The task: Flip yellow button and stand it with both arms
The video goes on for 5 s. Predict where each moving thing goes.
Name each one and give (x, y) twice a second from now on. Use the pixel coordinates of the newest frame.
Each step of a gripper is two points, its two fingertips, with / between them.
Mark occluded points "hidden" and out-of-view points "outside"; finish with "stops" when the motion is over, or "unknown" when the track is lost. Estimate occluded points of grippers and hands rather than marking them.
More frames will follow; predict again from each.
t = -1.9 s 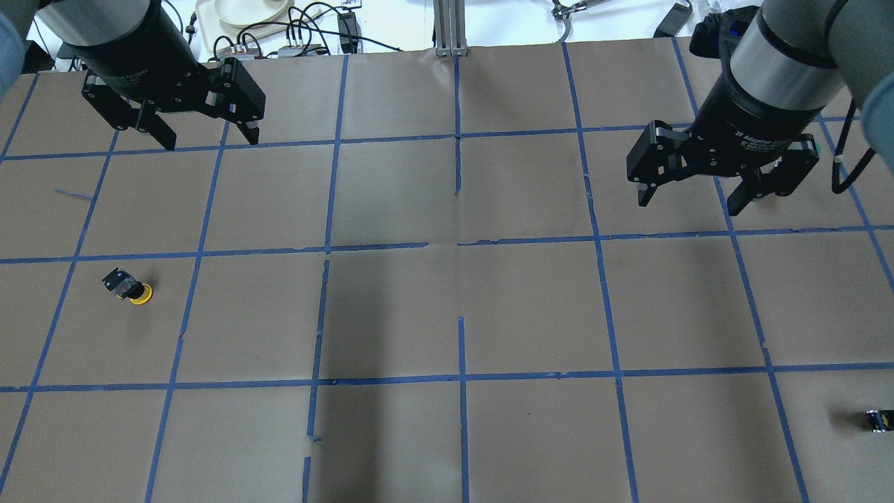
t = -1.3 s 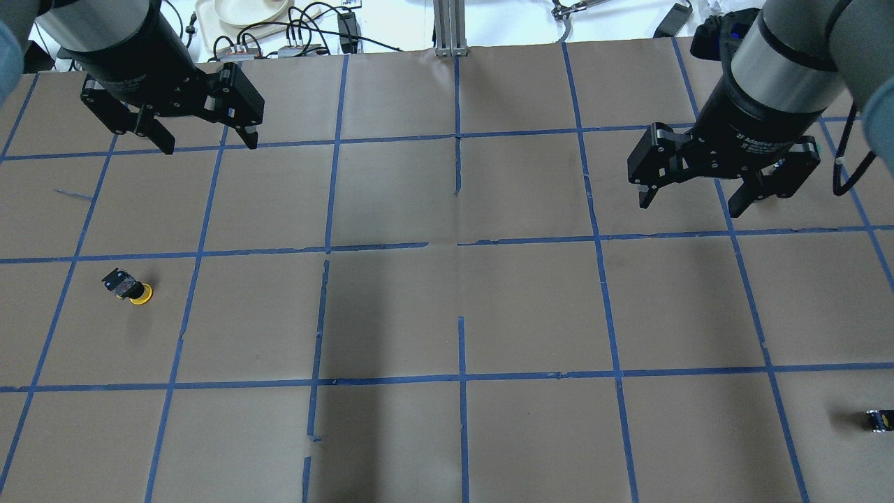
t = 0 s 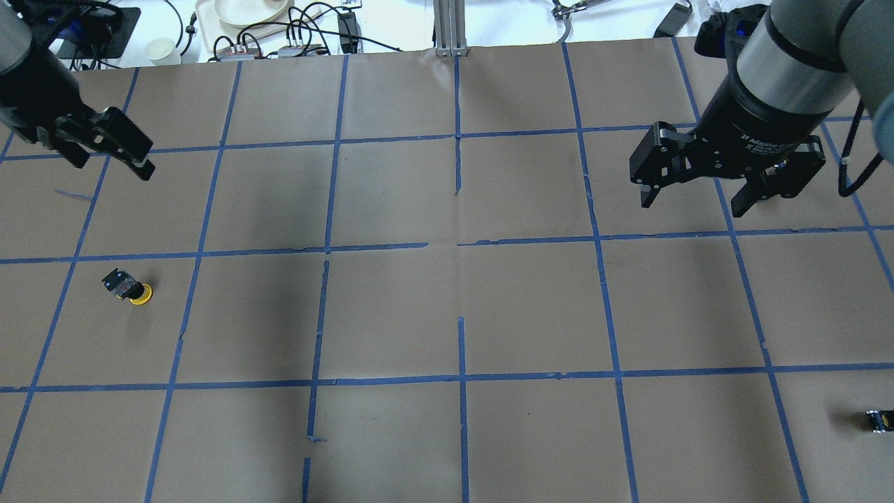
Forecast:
yellow push button: (127, 288) (127, 288) (127, 288) (127, 288) (127, 288) (127, 288) (127, 288) (128, 288) (124, 285) (139, 269) (212, 231)
robot's left gripper: (89, 161)/(151, 172) (70, 179)/(111, 201) (72, 212)/(104, 239) (84, 250)/(108, 282) (96, 256)/(113, 294) (104, 260)/(122, 298) (113, 263)/(128, 299) (110, 267)/(122, 297) (114, 277)/(121, 290) (120, 260)/(129, 272) (191, 226)/(202, 236)
robot's right gripper: (649, 203)/(731, 211) (649, 204)/(732, 212) (653, 200)/(738, 208) (660, 206)/(749, 215) (665, 207)/(755, 217) (667, 221)/(756, 231) (665, 234)/(753, 244) (666, 236)/(754, 246) (664, 237)/(751, 248) (662, 236)/(749, 247) (648, 223)/(731, 253)

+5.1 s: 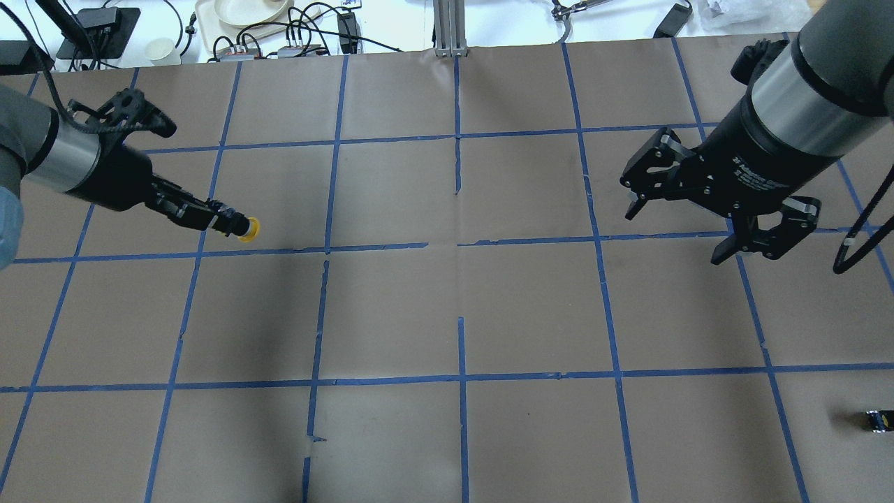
yellow push button: (230, 222) (317, 169) (371, 120) (408, 74) (417, 62) (418, 60) (419, 59) (419, 59) (420, 58) (460, 50) (555, 68)
robot's left gripper: (213, 215)/(225, 225) (299, 171)/(312, 173) (363, 121)/(374, 108) (392, 83)/(400, 60) (398, 73)/(404, 47) (398, 74)/(404, 48) (398, 74)/(404, 49) (399, 74)/(405, 50) (393, 84)/(403, 43) (377, 101)/(393, 35) (345, 145)/(379, 103)
robot's right gripper: (634, 215)/(713, 255) (568, 151)/(614, 221) (537, 85)/(565, 170) (504, 47)/(521, 138) (467, 18)/(479, 116) (457, 7)/(467, 109) (451, 32)/(459, 108) (447, 53)/(451, 97) (447, 52)/(452, 96) (478, 36)/(481, 80) (572, 51)/(578, 90)

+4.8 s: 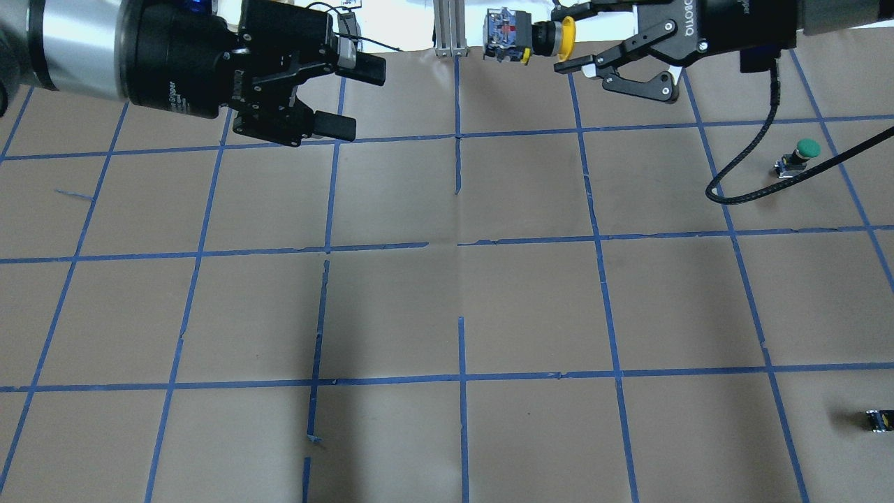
yellow push button: (529, 36) (612, 139) (728, 224) (821, 253) (839, 256) (852, 258) (854, 260) (843, 264) (840, 269) (839, 274) (837, 278)
robot's left gripper: (359, 129)/(387, 77) (297, 159)/(343, 141) (235, 167)/(290, 170) (193, 181)/(258, 179) (191, 195)/(261, 189) (201, 198)/(271, 195) (203, 195)/(273, 191) (205, 194)/(275, 191) (204, 191)/(274, 188) (201, 182)/(271, 177) (200, 179)/(271, 174)
robot's right gripper: (554, 30)/(557, 71) (626, 119)/(642, 149) (734, 200)/(760, 216) (815, 227)/(847, 231) (842, 238)/(873, 238) (847, 233)/(874, 231) (849, 238)/(875, 234) (832, 245)/(858, 241) (836, 249)/(862, 245) (832, 253)/(858, 250) (825, 257)/(867, 252)

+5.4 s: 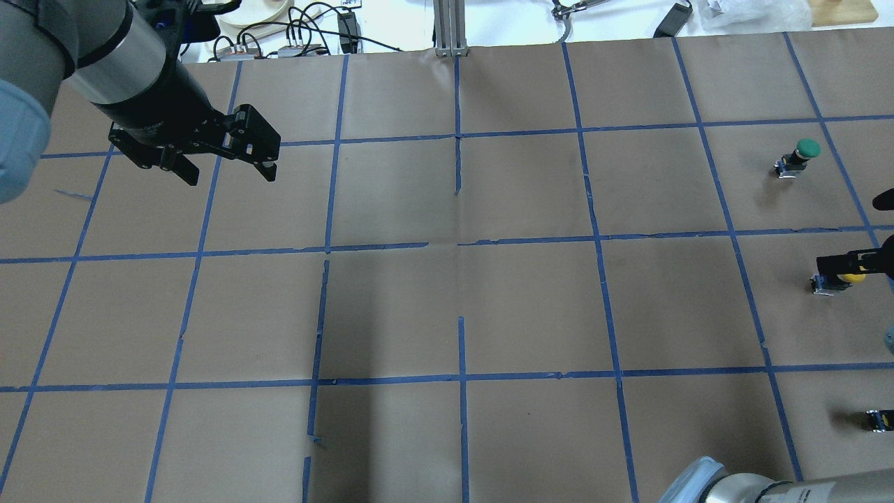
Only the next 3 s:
robot's right gripper: (824, 264)/(882, 258) (843, 253)/outside (875, 234)/outside (875, 213)/outside (839, 211)/outside (749, 198)/(835, 217) (660, 215)/(749, 229)

